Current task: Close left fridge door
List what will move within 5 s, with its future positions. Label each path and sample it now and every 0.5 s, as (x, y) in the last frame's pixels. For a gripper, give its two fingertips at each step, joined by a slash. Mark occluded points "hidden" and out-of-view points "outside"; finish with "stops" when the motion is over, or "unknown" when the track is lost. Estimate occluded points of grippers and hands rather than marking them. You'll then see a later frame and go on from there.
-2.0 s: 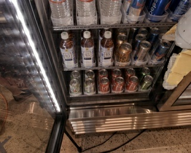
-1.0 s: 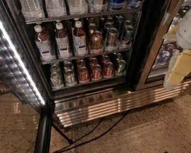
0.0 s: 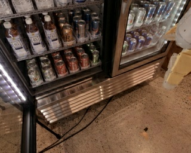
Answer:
steel-framed glass fridge door: (15, 106) (14, 110) (13, 114) (13, 115) (16, 111) (19, 104) (21, 94) (48, 62) (87, 51) (118, 51) (118, 51)

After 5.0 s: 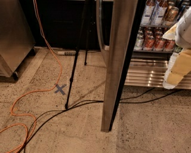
robot gripper with yellow fingers: (163, 36)/(167, 87) (164, 35)/(167, 86) (162, 45)/(163, 82) (157, 61)/(158, 80) (150, 77)/(152, 87) (142, 88)/(144, 91) (133, 89)/(135, 92) (121, 91)/(123, 95) (114, 90)/(116, 95) (110, 88)/(111, 93) (102, 86)/(103, 91)

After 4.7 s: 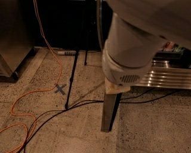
steel-framed glass fridge door: (118, 51) (118, 51) (118, 51) (118, 51) (118, 51) (119, 51) (122, 51) (108, 51) (101, 52) (100, 53) (104, 54)
robot gripper with yellow fingers: (108, 87)/(110, 92) (99, 86)/(100, 91) (90, 84)/(90, 89) (77, 83)/(77, 88) (74, 78)/(74, 82) (79, 69)/(79, 74) (86, 58)/(86, 62) stops

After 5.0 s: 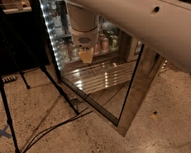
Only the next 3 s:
steel-framed glass fridge door: (104, 54) (87, 54) (79, 54) (76, 54) (71, 56) (66, 60) (61, 64)

